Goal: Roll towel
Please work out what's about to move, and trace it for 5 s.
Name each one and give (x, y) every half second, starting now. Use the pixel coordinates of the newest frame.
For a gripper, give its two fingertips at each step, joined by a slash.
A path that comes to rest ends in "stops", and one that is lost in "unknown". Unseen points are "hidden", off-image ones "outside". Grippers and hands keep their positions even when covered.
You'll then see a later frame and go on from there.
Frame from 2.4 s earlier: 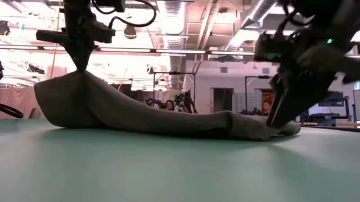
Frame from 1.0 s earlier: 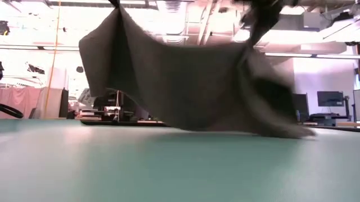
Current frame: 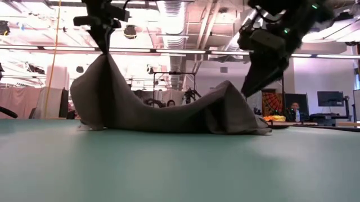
grey towel: (160, 109) (160, 110) (160, 111) (185, 85) (225, 39) (213, 60) (197, 90) (188, 117) (195, 121) (195, 127) (194, 132)
left gripper: (104, 54)/(107, 54) (107, 56)/(111, 56) (110, 56)/(113, 56) (110, 35)/(113, 35) (109, 0)/(112, 0) (110, 16)/(113, 15) (95, 47)/(98, 47) (71, 80)/(74, 80) (68, 79)/(72, 79) (72, 83)/(80, 83) (96, 93)/(107, 90)
right gripper: (241, 93)/(246, 98) (231, 108)/(237, 111) (230, 116)/(236, 117) outside outside outside (287, 43)/(292, 43) (312, 83)/(321, 83) (325, 96)/(345, 93) (325, 86)/(346, 78) (308, 102)/(317, 101)

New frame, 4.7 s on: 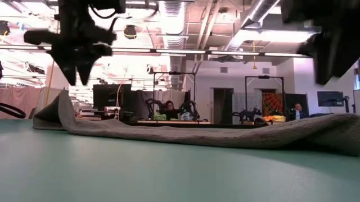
grey towel: (194, 132) (194, 132) (194, 132) (191, 124) (177, 113) (156, 115) (152, 118) (153, 120) (153, 120) (158, 120) (174, 112)
left gripper: (73, 86)/(85, 85) (111, 98)/(121, 94) (119, 123)/(132, 119) (132, 112)/(140, 109) (144, 74)/(150, 73) (136, 71)/(140, 70) (118, 78)/(125, 77) (105, 89)/(117, 88) (121, 106)/(142, 102) (152, 118)/(163, 109) (173, 84)/(182, 76)
right gripper: (321, 85)/(338, 77) (299, 114)/(304, 116) (285, 102)/(289, 106) (256, 55)/(259, 59) (207, 17)/(211, 21) (184, 60)/(187, 64) (190, 85)/(193, 88) (199, 101)/(204, 104) (199, 98)/(203, 102) (216, 96)/(220, 101) (233, 93)/(239, 99)

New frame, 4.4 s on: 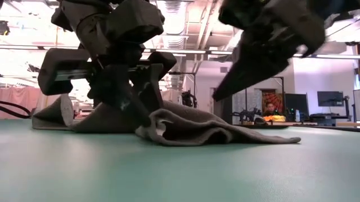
grey towel: (155, 121) (171, 113) (187, 106) (194, 103) (191, 91) (194, 87) (205, 93) (197, 94) (199, 92) stops
left gripper: (148, 125)/(159, 115) (169, 91)/(178, 83) (190, 56)/(197, 50) (202, 45)/(208, 41) (205, 13)/(210, 8) (202, 3)/(208, 0) (200, 0)/(206, 0) (168, 13)/(174, 6) (161, 7)/(167, 3) (167, 0)/(174, 0) (165, 0)/(172, 0)
right gripper: (212, 97)/(216, 101) (230, 93)/(235, 100) (248, 90)/(254, 98) (231, 70)/(236, 77) (247, 71)/(252, 78) (267, 55)/(271, 61) (336, 28)/(341, 33) outside (346, 55)/(353, 59) (334, 58)/(340, 65) (324, 116)/(328, 120)

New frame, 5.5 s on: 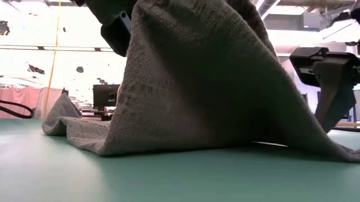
grey towel: (197, 91) (195, 90) (209, 95) (224, 150) (231, 148) (236, 147) (233, 147) (231, 147) (219, 147) stops
left gripper: (156, 2)/(163, 0) (155, 1)/(162, 0) (157, 0)/(167, 0) (137, 4)/(150, 3) (144, 24)/(156, 21) (147, 48)/(156, 44) (129, 86)/(134, 85) (120, 107)/(128, 105) (104, 141)/(120, 142) (102, 54)/(112, 58) (61, 80)/(75, 77)
right gripper: (315, 131)/(322, 135) (341, 149)/(350, 153) outside outside outside outside outside outside (262, 55)/(268, 60) (247, 90)/(251, 95) (244, 94)/(248, 98)

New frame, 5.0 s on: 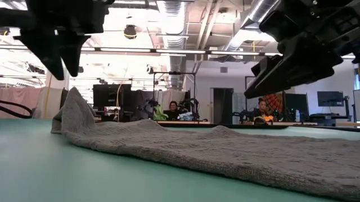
grey towel: (217, 147) (217, 147) (217, 147) (217, 147) (212, 146) (207, 145) (200, 147) (188, 151) (186, 151) stops
left gripper: (61, 80)/(75, 77) (69, 86)/(83, 83) (73, 96)/(88, 95) (85, 92)/(92, 91) (72, 98)/(78, 96) (52, 107)/(59, 104) (28, 113)/(35, 108) (4, 113)/(6, 107) (38, 89)/(43, 85) (112, 70)/(121, 68) (130, 92)/(136, 91)
right gripper: (244, 94)/(248, 98) (243, 93)/(248, 98) (244, 94)/(248, 99) (275, 120)/(295, 115) (311, 133)/(326, 128) (346, 140)/(350, 139) (346, 115)/(359, 112) (286, 107)/(307, 103) (273, 146)/(291, 138) (273, 146)/(292, 139) (282, 147)/(303, 141)

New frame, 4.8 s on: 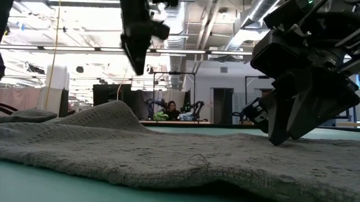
grey towel: (186, 151) (186, 151) (186, 151) (195, 144) (205, 137) (217, 147) (219, 147) (220, 147) (221, 146) (218, 145) (198, 142)
left gripper: (138, 75)/(141, 75) (119, 116)/(129, 115) (89, 117)/(97, 117) (100, 91)/(106, 91) (111, 66)/(115, 66) (123, 83)/(125, 83) (101, 122)/(107, 122) (108, 124)/(113, 123) (115, 125)/(119, 125) (113, 126)/(117, 125) (80, 125)/(86, 125)
right gripper: (275, 145)/(295, 139) (292, 149)/(315, 143) (286, 146)/(308, 140) (276, 143)/(294, 143) (265, 139)/(279, 146) (264, 139)/(277, 146) (283, 119)/(296, 111) (293, 123)/(307, 118) (303, 128)/(318, 124) (317, 134)/(332, 133) (320, 140)/(337, 142)

